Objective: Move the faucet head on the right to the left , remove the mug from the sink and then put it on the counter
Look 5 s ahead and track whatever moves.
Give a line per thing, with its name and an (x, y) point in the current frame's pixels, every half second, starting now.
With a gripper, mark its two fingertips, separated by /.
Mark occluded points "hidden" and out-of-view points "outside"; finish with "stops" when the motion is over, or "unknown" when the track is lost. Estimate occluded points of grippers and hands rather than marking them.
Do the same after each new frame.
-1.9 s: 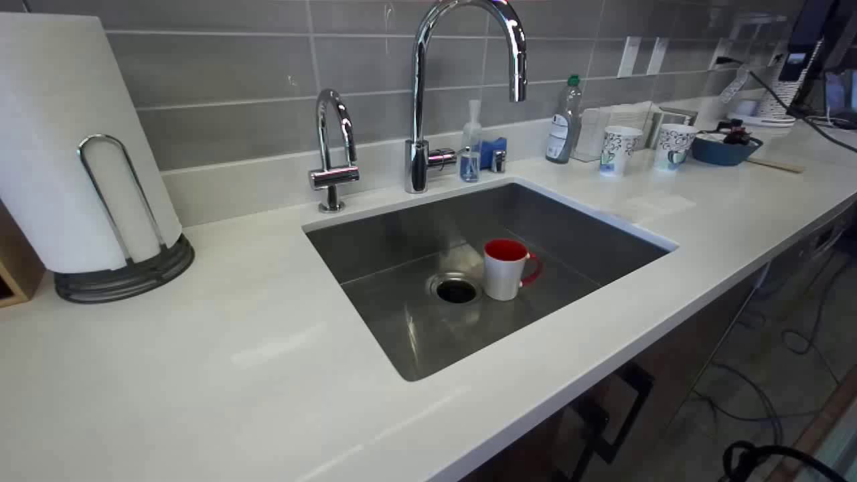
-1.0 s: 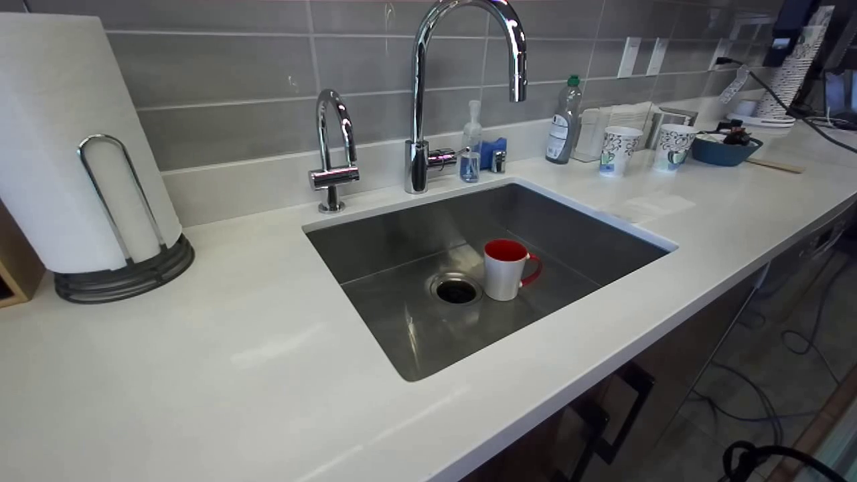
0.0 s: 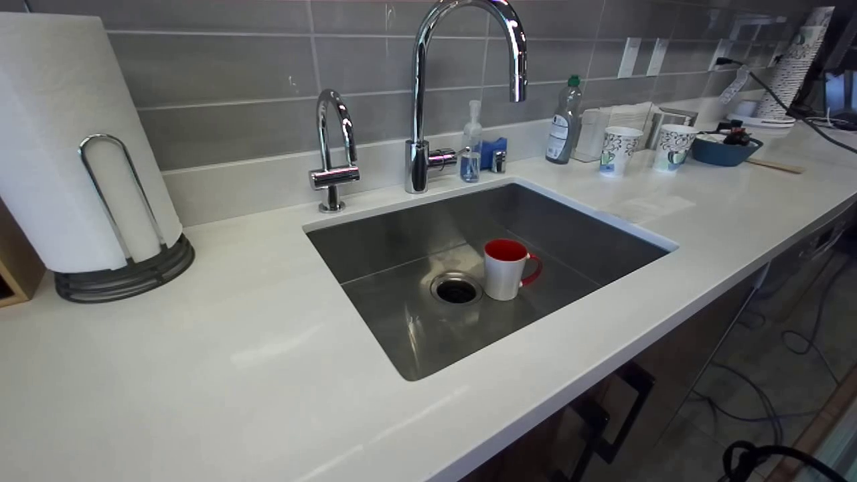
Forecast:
tall chrome gooseneck faucet spout: (466, 56) (466, 56) (466, 56) (466, 56) (455, 56) (436, 56) (415, 56) (407, 56) stops
gripper: outside (576, 12)/(568, 9) (545, 24)/(545, 24) (521, 29)/(520, 29) (502, 26)/(502, 26) (469, 16)/(469, 16) (428, 10)/(428, 10) (430, 24)/(430, 24) (518, 47)/(518, 48) (536, 116)/(529, 127) (534, 145)/(524, 164)

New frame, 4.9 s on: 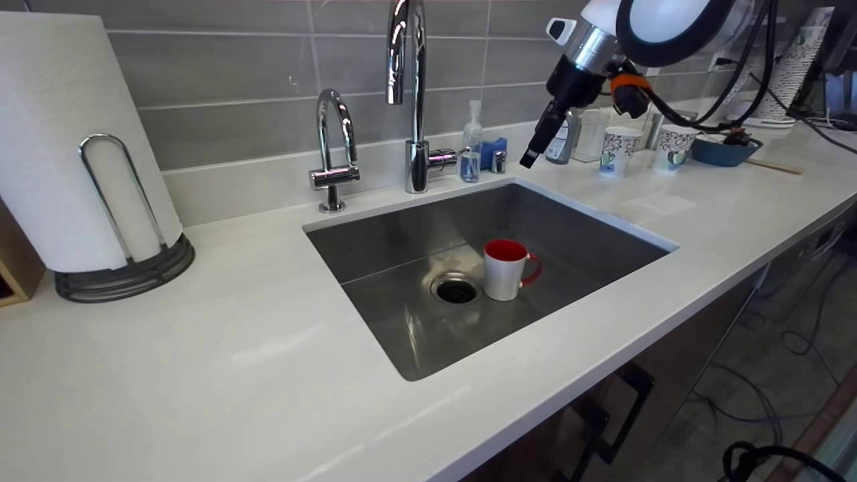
gripper: (534, 145)/(525, 164) (533, 144)/(524, 164) (529, 178)/(527, 201) (527, 213)/(530, 236) (524, 231)/(528, 252) (520, 242)/(527, 262) (527, 245)/(534, 264) (531, 251)/(540, 270) (531, 260)/(535, 274) (531, 264)/(534, 276) (534, 268)/(536, 277)

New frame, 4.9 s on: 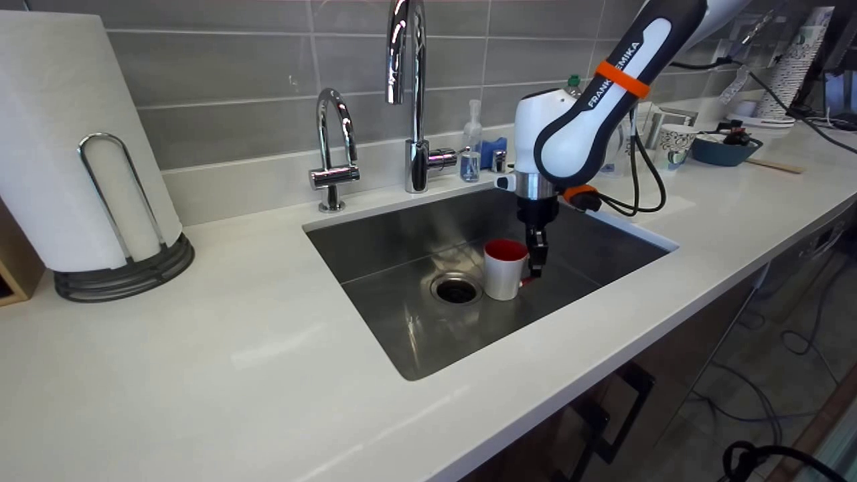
gripper: (534, 268)/(536, 277) (537, 270)/(539, 277) (538, 270)/(540, 276) (537, 270)/(539, 275) (530, 265)/(530, 270) (526, 260)/(527, 265) (524, 258)/(525, 265) (521, 255)/(523, 263) (523, 262)/(523, 263) (524, 260)/(525, 267) (527, 258)/(529, 271)

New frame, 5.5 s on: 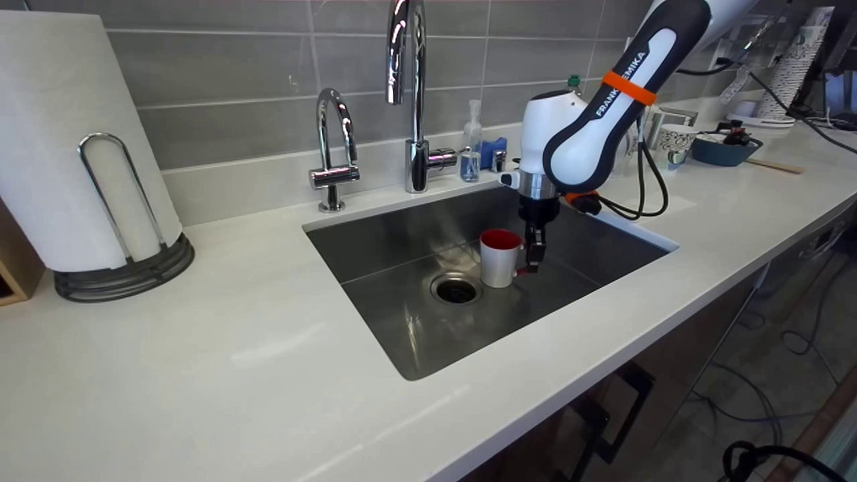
white mug with red handle and interior: (502, 257) (502, 257) (502, 257) (503, 254) (506, 248) (514, 239) (539, 220) (565, 199) (618, 170) (673, 154) (676, 156)
gripper: (531, 263)/(532, 272) (531, 263)/(532, 270) (532, 264)/(532, 269) (530, 262)/(531, 267) (532, 259)/(532, 263) (541, 250)/(541, 255) (556, 236)/(556, 241) (585, 221)/(584, 225) (653, 190)/(652, 192) (712, 172)/(711, 173) (715, 175)/(712, 176)

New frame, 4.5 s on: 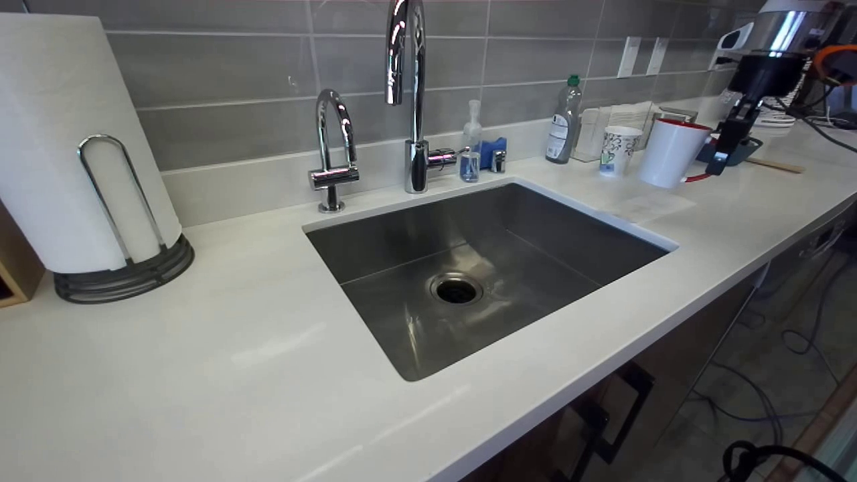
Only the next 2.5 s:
white mug with red handle and interior: (676, 153) (676, 156) (664, 170) (655, 178) stops
gripper: (714, 172)/(713, 173) (714, 175)/(711, 177) (698, 187)/(694, 188) (688, 194)/(684, 196) (688, 189)/(677, 194) (709, 167)/(690, 176)

